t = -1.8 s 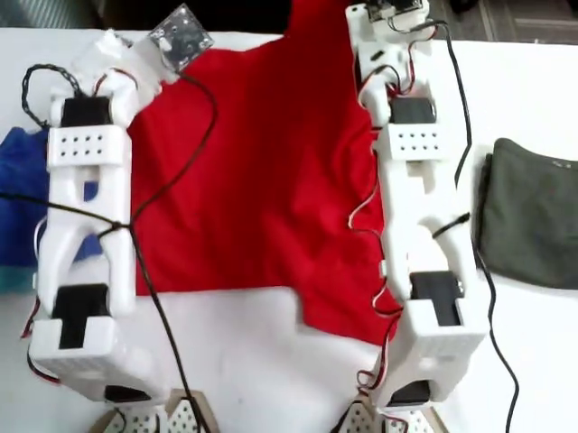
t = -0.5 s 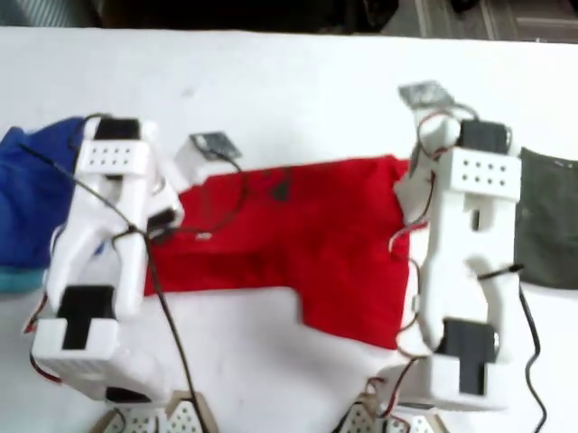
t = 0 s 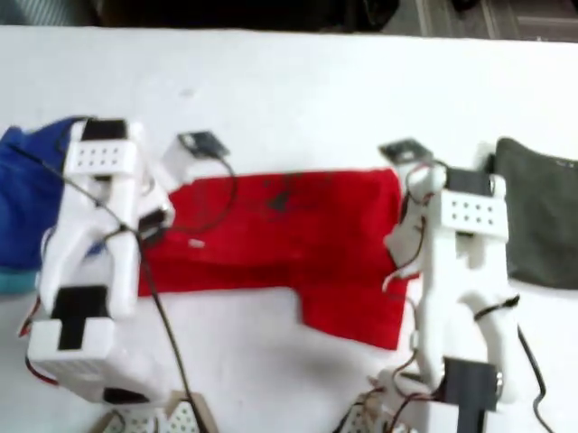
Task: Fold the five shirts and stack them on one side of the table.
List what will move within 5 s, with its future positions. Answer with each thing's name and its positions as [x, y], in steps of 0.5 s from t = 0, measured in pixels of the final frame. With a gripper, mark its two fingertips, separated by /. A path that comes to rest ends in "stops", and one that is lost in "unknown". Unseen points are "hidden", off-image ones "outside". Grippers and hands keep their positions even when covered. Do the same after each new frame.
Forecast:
left gripper: [155, 248]/[149, 245] [151, 271]/[129, 260] [135, 236]/[110, 224] [181, 215]/[154, 203] [292, 215]/[268, 200] [346, 247]/[330, 227] [359, 292]/[351, 268] [352, 277]/[343, 254] [350, 300]/[344, 274] [335, 326]/[332, 293] [357, 345]/[355, 309]
right gripper: [406, 269]/[412, 268] [403, 287]/[421, 283] [408, 258]/[428, 253] [445, 233]/[461, 231] [451, 220]/[462, 219] [422, 227]/[430, 225] [413, 228]/[421, 227] [418, 215]/[426, 213] stops

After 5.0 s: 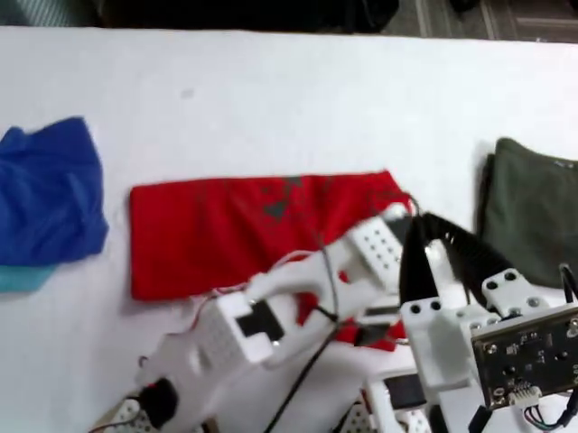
red shirt: [281, 248] [281, 248] [277, 243] [274, 238] [271, 234] stops
left gripper: [357, 345]/[355, 309] [362, 336]/[361, 329] [364, 307]/[362, 300] [365, 277]/[364, 271] [360, 248]/[357, 242] [335, 228]/[323, 214] [334, 217]/[314, 198] [329, 233]/[310, 213] [307, 266]/[290, 243] [301, 229]/[280, 211] [205, 208]/[160, 190]

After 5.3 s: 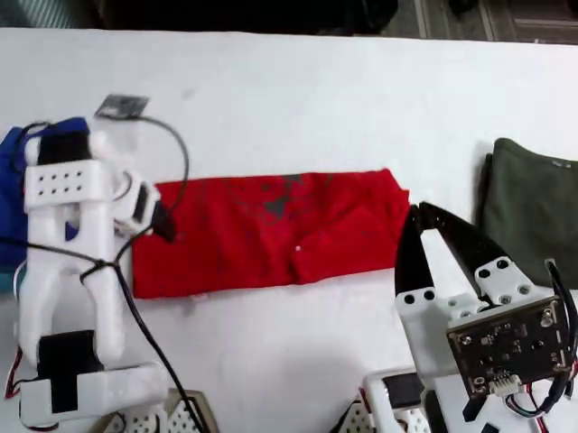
red shirt: [269, 232] [269, 232] [269, 232] [271, 230] [273, 229] [275, 227] [298, 225] [321, 222] [327, 226] stops
left gripper: [172, 241]/[118, 223] [184, 261]/[126, 240] [172, 249]/[123, 238] [179, 235]/[144, 226] [186, 221]/[165, 215] [192, 207]/[186, 203] [270, 204]/[264, 199] [348, 201]/[343, 196] [380, 215]/[349, 189] [294, 188]/[265, 171] [306, 232]/[287, 216]
right gripper: [414, 205]/[422, 202] [414, 205]/[422, 202] [421, 204]/[429, 201] [430, 207]/[439, 204] [440, 210]/[449, 208] [450, 213]/[459, 211] [458, 213]/[467, 211] [466, 214]/[476, 212] [476, 215]/[490, 213] [479, 216]/[493, 214] [487, 229]/[499, 228]

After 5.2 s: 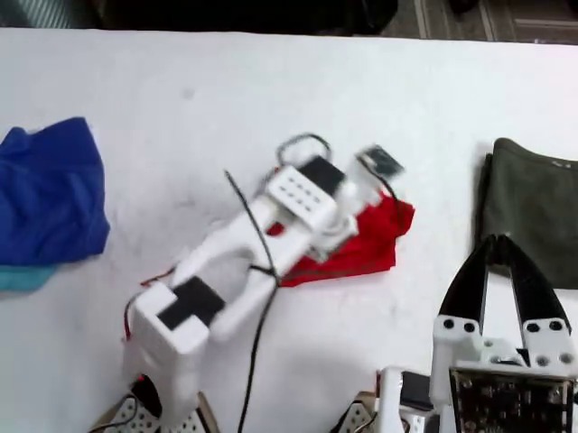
red shirt: [328, 227] [328, 227] [328, 227] [328, 227] [328, 227] [328, 227] [328, 227] [328, 227] [328, 228] [331, 231] [332, 238]
left gripper: [322, 257]/[309, 241] [302, 253]/[287, 240] [175, 213]/[154, 207] [61, 232]/[42, 235] outside outside outside outside outside outside outside
right gripper: [491, 235]/[502, 235] [479, 243]/[489, 243] [441, 242]/[452, 241] [363, 243]/[380, 239] [317, 203]/[337, 196] [310, 179]/[332, 172] [313, 189]/[336, 183] [323, 206]/[332, 202] [342, 216]/[348, 213] [371, 248]/[379, 244] [348, 228]/[363, 221]

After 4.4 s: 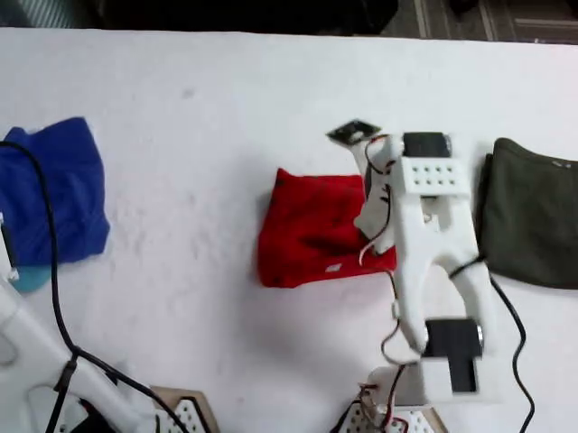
red shirt: [331, 229] [332, 237] [332, 240] [332, 240] [332, 240] [332, 240] [333, 241] [334, 241] [334, 241] [334, 240] [331, 234]
right gripper: [376, 252]/[382, 249] [352, 232]/[367, 226] [363, 259]/[378, 253] [376, 242]/[391, 235] [382, 289]/[397, 282] [377, 262]/[390, 255] [381, 268]/[395, 263] [391, 237]/[406, 233] [382, 219]/[402, 218] [381, 212]/[396, 213] [376, 187]/[384, 186]

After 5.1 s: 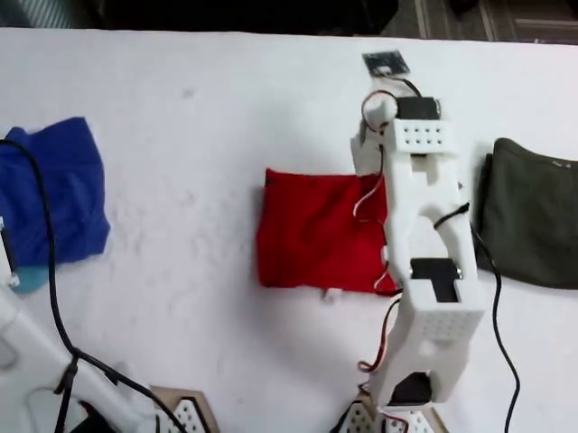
red shirt: [331, 232] [328, 219] [328, 219] [328, 219] [328, 219] [330, 219] [334, 220] [334, 220] [334, 220] [341, 215] [359, 199]
right gripper: [374, 179]/[381, 178] [368, 162]/[376, 161] [365, 162]/[381, 160] [368, 227]/[385, 225] [367, 241]/[380, 238] [384, 234]/[395, 231] [392, 228]/[404, 226] [365, 204]/[378, 200] [350, 235]/[365, 232] [357, 232]/[369, 227] [388, 197]/[394, 188]

